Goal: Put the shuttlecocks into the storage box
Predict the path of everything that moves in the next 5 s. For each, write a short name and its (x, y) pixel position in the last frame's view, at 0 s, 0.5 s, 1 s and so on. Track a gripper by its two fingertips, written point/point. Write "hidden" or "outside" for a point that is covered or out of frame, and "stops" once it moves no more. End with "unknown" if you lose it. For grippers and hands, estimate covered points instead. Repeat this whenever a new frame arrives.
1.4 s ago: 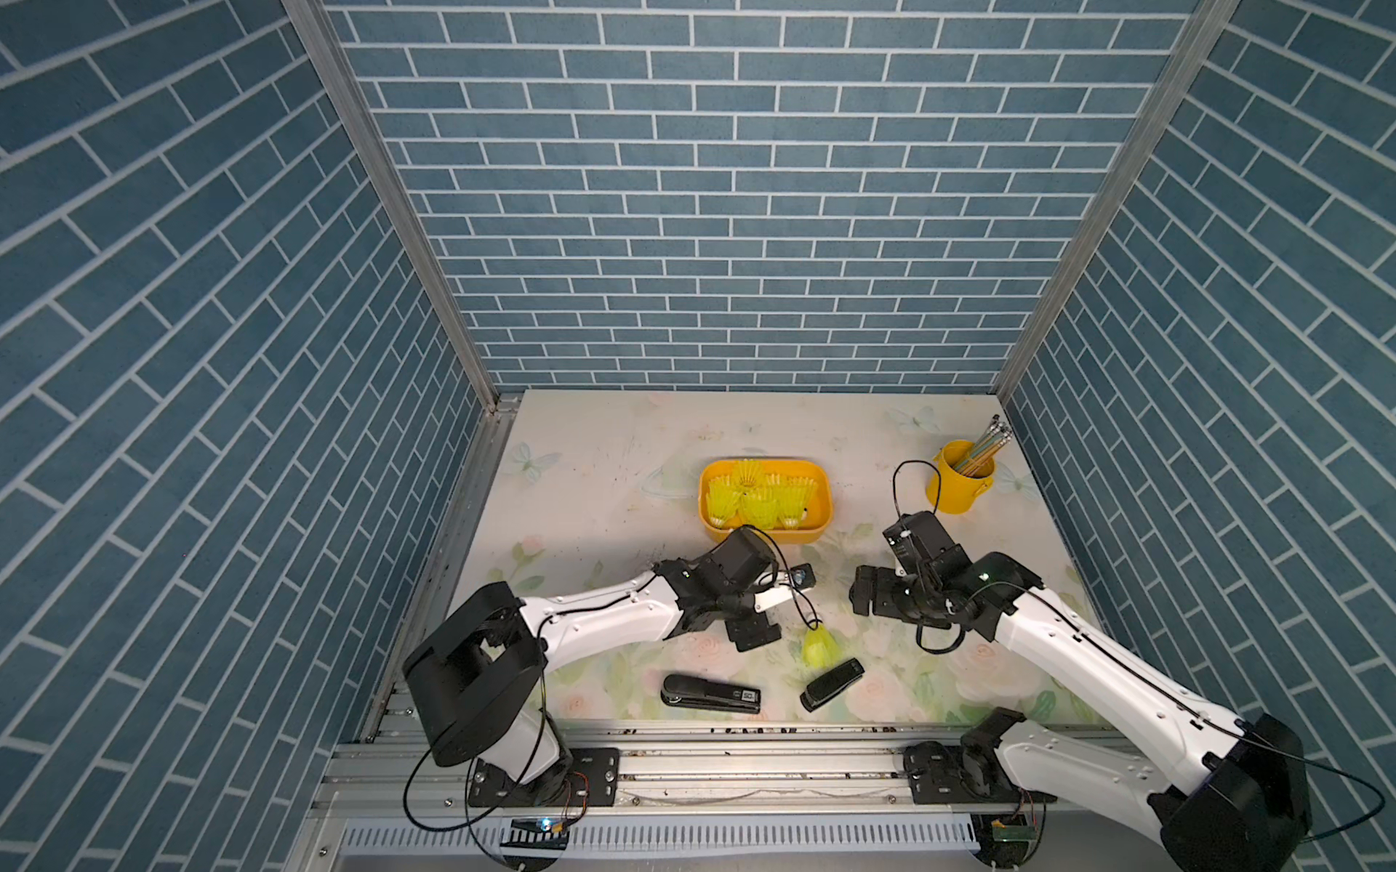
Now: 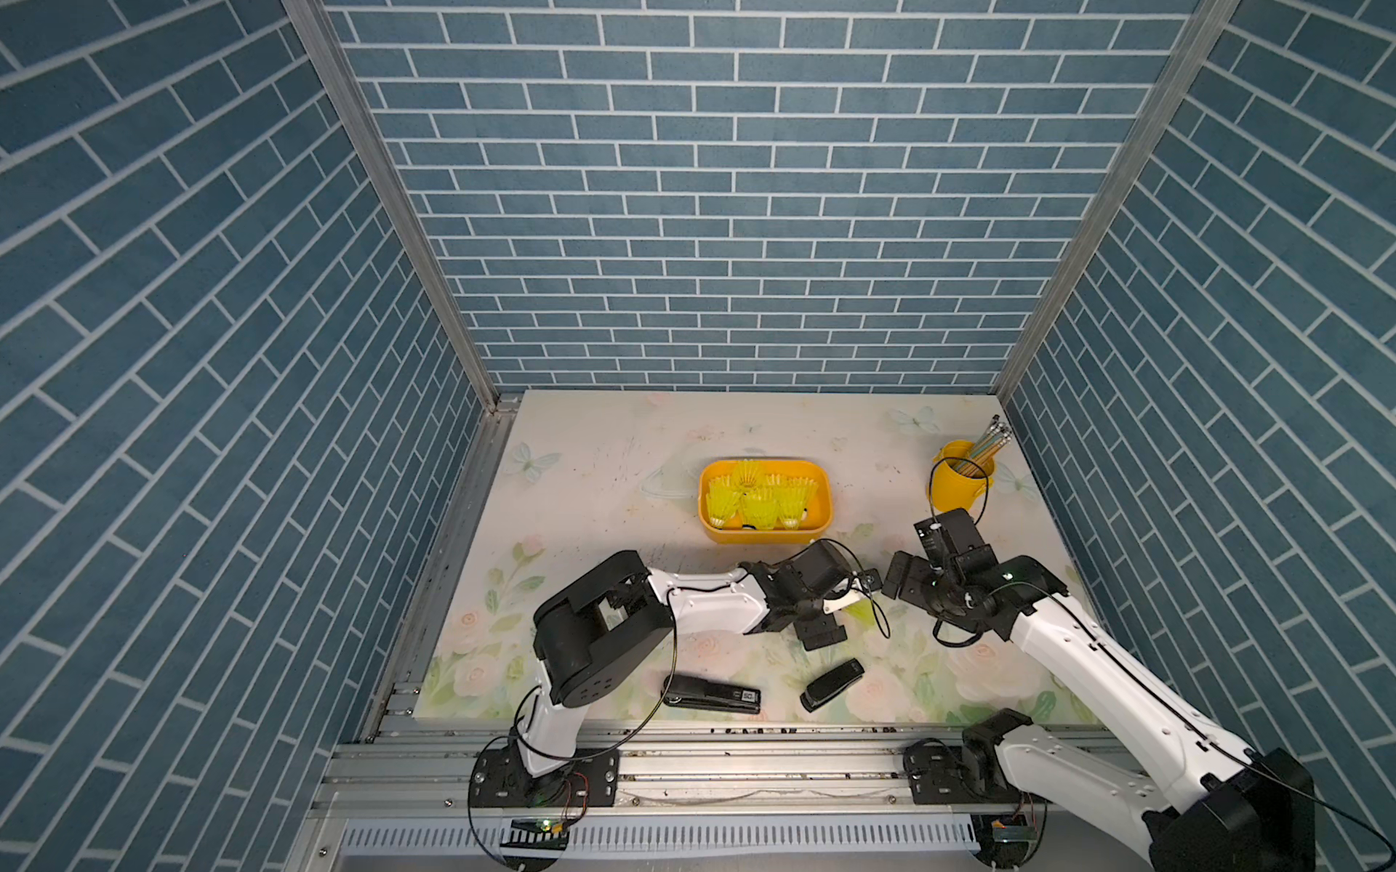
robot's left gripper: (821, 578)/(838, 628) (780, 562)/(807, 607) (742, 547)/(780, 580) (725, 550)/(764, 573) (706, 552)/(745, 567) (702, 548)/(740, 560) (742, 507)/(781, 517) (762, 464)/(804, 465) stops
robot's right gripper: (887, 580)/(941, 603) (842, 590)/(883, 626) (829, 582)/(851, 623) (831, 583)/(845, 612) (830, 579)/(839, 597) (835, 579)/(843, 593) (849, 519)/(861, 529) (815, 477)/(829, 481) (816, 495)/(830, 498) (812, 506)/(826, 508) (805, 509)/(825, 511)

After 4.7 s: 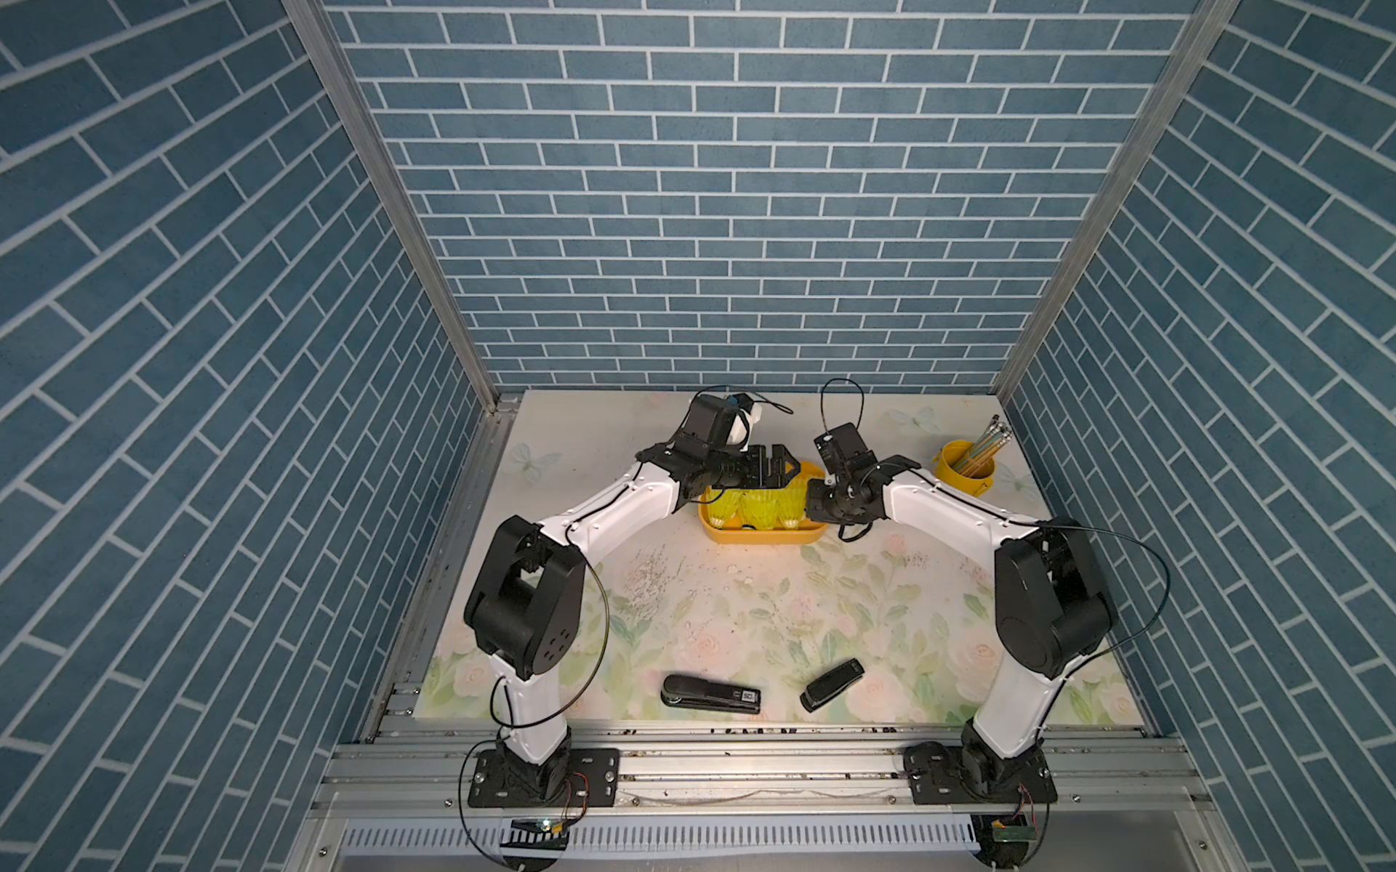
robot's left gripper: (755, 469)/(798, 467) (752, 470)/(794, 467) (751, 470)/(793, 468) (735, 470)/(779, 466) (658, 480)/(702, 471) (524, 525)/(578, 498) (532, 522)/(586, 506) (534, 520)/(589, 507) (520, 521)/(575, 506) stops
robot's right gripper: (811, 509)/(825, 511) (801, 509)/(829, 511) (801, 500)/(830, 502) (803, 493)/(840, 496) (842, 476)/(897, 483) (929, 501)/(987, 522) (929, 517)/(986, 533) (931, 520)/(988, 529) (930, 515)/(988, 522) (930, 504)/(988, 511) (929, 504)/(986, 511)

